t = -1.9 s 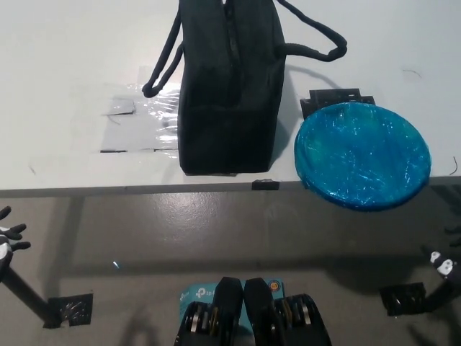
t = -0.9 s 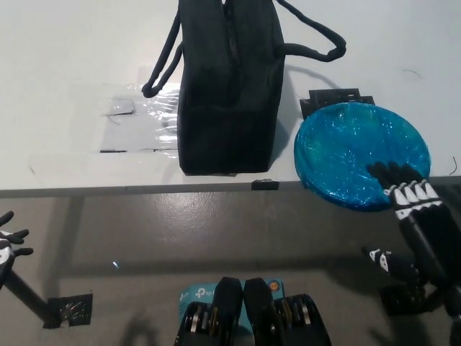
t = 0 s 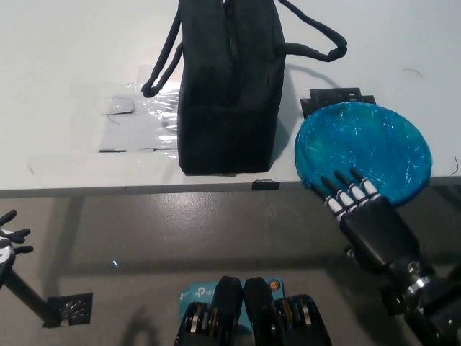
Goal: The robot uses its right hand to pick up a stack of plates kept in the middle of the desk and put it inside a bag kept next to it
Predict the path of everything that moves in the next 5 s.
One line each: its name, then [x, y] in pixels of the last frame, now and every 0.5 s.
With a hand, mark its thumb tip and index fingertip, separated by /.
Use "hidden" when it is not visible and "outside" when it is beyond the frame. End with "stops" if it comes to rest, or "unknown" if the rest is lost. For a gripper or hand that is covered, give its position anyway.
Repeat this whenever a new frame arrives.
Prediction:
blue wrapped stack of plates: [362, 156] [362, 154] [360, 141] [363, 125] [376, 111] [403, 96] [439, 91] [426, 46] hidden [274, 0] [266, 12]
left robot hand: [33, 249]/[16, 212] [34, 251]/[18, 215] [38, 250]/[23, 214] [43, 249]/[30, 213] [47, 248]/[34, 212] [48, 254]/[36, 218] [48, 258]/[35, 223] [48, 258]/[35, 223] [49, 257]/[36, 222] [51, 257]/[38, 220] [58, 258]/[47, 220]
right robot hand: [346, 248]/[311, 185] [374, 202]/[361, 146] [374, 184]/[363, 140] [375, 167]/[367, 133] [382, 155]/[379, 125] [404, 138]/[414, 111] [436, 121]/[453, 98] [453, 57]/[460, 31] outside [316, 0]/[335, 0] [297, 6]/[322, 0]

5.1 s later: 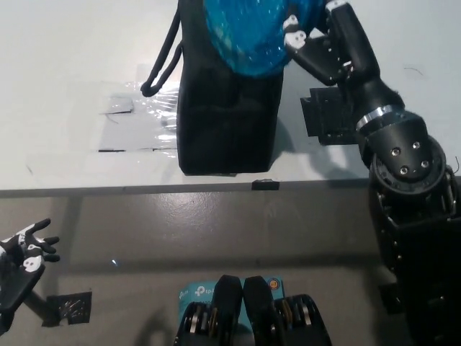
blue wrapped stack of plates: [264, 14] [258, 30] [220, 38] [233, 30] [228, 31] [234, 38] [244, 38] [228, 42] [236, 41] [239, 40] [244, 41]
left robot hand: [59, 258]/[50, 221] [61, 259]/[54, 222] [65, 258]/[58, 220] [66, 261]/[59, 223] [66, 261]/[58, 222] [66, 259]/[59, 224] [66, 264]/[61, 230] [68, 266]/[63, 231] [68, 267]/[63, 232] [69, 269]/[65, 236] [70, 280]/[68, 247]
right robot hand: [292, 7]/[318, 0] [276, 43]/[300, 17] [234, 50]/[257, 25] [237, 31]/[256, 3] [230, 39]/[249, 4] [238, 39]/[258, 9] [249, 33]/[270, 12] [212, 63]/[249, 10] [220, 60]/[264, 2] [225, 58]/[272, 0] [277, 19]/[328, 0]

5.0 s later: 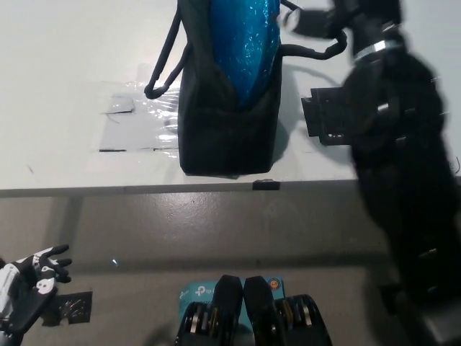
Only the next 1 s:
left robot hand: [70, 280]/[68, 247] [74, 283]/[72, 250] [76, 286]/[75, 254]

